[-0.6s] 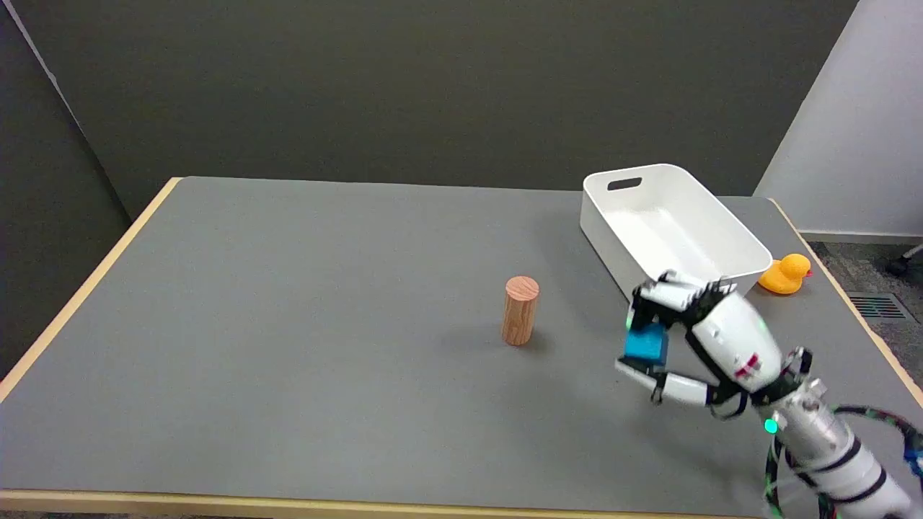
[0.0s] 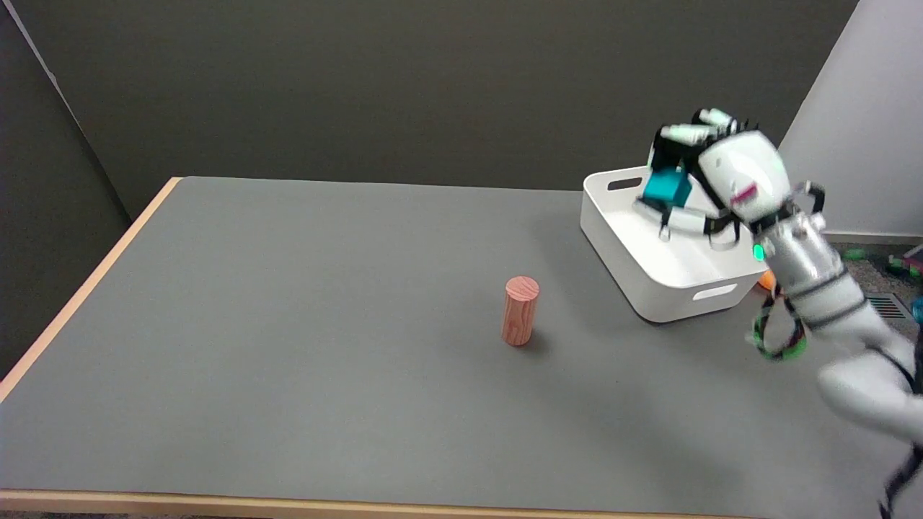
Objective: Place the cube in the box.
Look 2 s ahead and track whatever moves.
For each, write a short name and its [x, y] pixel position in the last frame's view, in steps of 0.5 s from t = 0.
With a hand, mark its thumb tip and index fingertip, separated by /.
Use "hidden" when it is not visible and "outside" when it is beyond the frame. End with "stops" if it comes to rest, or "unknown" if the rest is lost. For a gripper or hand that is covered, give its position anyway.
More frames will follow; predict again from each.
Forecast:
blue cube: [666, 189] [689, 183] [693, 199] [669, 240] [676, 242]
white five-fingered robot hand: [637, 205]/[650, 164] [662, 194]/[677, 163] [673, 193]/[689, 161] [657, 194]/[679, 134] [649, 192]/[675, 127]

